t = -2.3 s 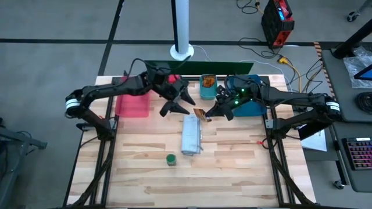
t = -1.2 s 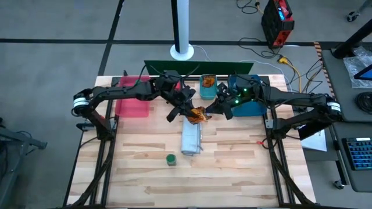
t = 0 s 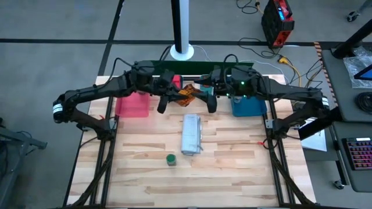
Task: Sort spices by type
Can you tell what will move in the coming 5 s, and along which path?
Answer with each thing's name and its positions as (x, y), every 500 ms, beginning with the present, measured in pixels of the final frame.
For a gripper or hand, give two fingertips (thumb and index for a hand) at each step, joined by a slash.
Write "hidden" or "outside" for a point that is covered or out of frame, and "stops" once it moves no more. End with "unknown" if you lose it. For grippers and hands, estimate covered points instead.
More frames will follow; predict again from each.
orange spice packet: (187, 95) (187, 98) (190, 96) (203, 82) (208, 79) (209, 82) (209, 85) (209, 87) stops
robot's left gripper: (188, 97)/(188, 97) (187, 99)/(187, 100) (187, 99)/(186, 100) (181, 86)/(180, 94) (163, 70)/(163, 77) (146, 64)/(148, 71) (150, 63)/(153, 69) (154, 64)/(156, 70) stops
robot's right gripper: (192, 93)/(194, 82) (191, 93)/(191, 92) (194, 92)/(194, 92) (209, 79)/(209, 79) (211, 76)/(211, 76) (211, 82)/(211, 82) (209, 83)/(209, 82) (209, 86)/(209, 86) (209, 88)/(209, 88) (209, 89)/(209, 88) (209, 88)/(209, 82)

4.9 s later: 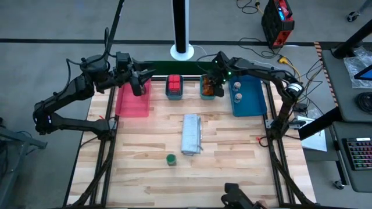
dark green board: (199, 68) (199, 68) (199, 68) (199, 68) (199, 68) (199, 68) (199, 67) (209, 62) (251, 49) (320, 31) (350, 23)
hand on the left: outside outside outside outside outside outside (179, 30)/(176, 35) (216, 50)/(214, 55) (274, 28)/(270, 33) (352, 2)/(349, 7) outside
robot's left gripper: (154, 64)/(157, 70) (154, 70)/(157, 76) (156, 83)/(157, 90) (159, 107)/(160, 112) (163, 141)/(168, 144) (168, 153)/(176, 154) (169, 156)/(178, 157) (167, 158)/(176, 159) (164, 163)/(173, 165) (164, 163)/(171, 165) (161, 116)/(168, 119)
robot's right gripper: (209, 89)/(209, 84) (212, 80)/(214, 73) (214, 83)/(216, 79) (220, 96)/(223, 93) (225, 105)/(228, 101) (223, 108)/(226, 101) (219, 108)/(223, 100) (217, 110)/(221, 102) (215, 112)/(219, 103) (215, 111)/(219, 103) (214, 108)/(218, 100)

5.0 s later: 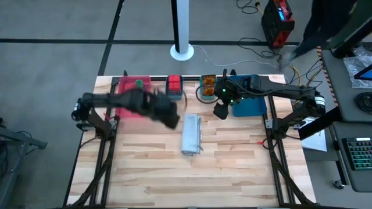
green-capped spice jar: hidden (135, 90) (135, 96) (135, 101) stops
dark green board: (350, 23) (356, 15) (355, 14) stops
robot's left gripper: (161, 116)/(168, 119) (131, 87)/(138, 88) (131, 96)/(137, 96) (132, 99)/(139, 99) (132, 98)/(141, 98) (124, 91)/(133, 94) (128, 98)/(128, 98) (132, 103)/(132, 103) (134, 101)/(134, 101) (132, 93)/(137, 94) (130, 96)/(140, 98)
robot's right gripper: (214, 108)/(218, 100) (213, 100)/(219, 93) (211, 94)/(216, 89) (212, 92)/(217, 87) (212, 92)/(218, 86) stops

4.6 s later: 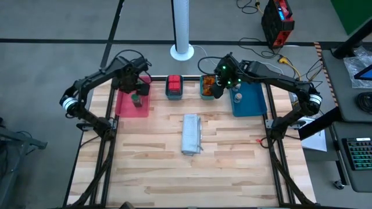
robot's left gripper: (129, 93)/(137, 95) (131, 96)/(140, 98) (132, 97)/(139, 98) (132, 99)/(140, 99) (128, 95)/(136, 97) (129, 105)/(130, 105) (134, 103)/(134, 103) (137, 100)/(137, 100) (137, 87)/(141, 91) (137, 89)/(142, 95) (135, 92)/(139, 98)

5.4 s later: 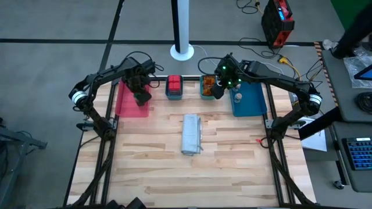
dark green board: (352, 13) (352, 13) (352, 13) (351, 12) (347, 8) (337, 13) (335, 16) stops
robot's left gripper: (135, 93)/(140, 98) (134, 96)/(140, 100) (134, 93)/(142, 94) (135, 94)/(142, 95) (132, 93)/(142, 94) (130, 86)/(134, 88) (131, 89)/(131, 89) (135, 95)/(135, 95) (133, 98)/(133, 98) (141, 93)/(141, 93) (137, 96)/(137, 96)

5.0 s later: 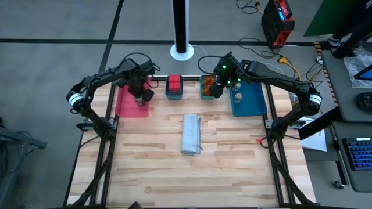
dark green board: (335, 17) (335, 17) (335, 17) (335, 17) (334, 18) (335, 21) (342, 25) (350, 26) (353, 26) stops
robot's left gripper: (137, 96)/(137, 96) (137, 95)/(137, 95) (137, 97)/(137, 97) (137, 97)/(137, 97) (142, 97)/(142, 97) (140, 94)/(140, 94) (138, 93)/(138, 93) (128, 89)/(128, 89) (130, 97)/(130, 97) (128, 95)/(128, 95) (134, 103)/(134, 103)

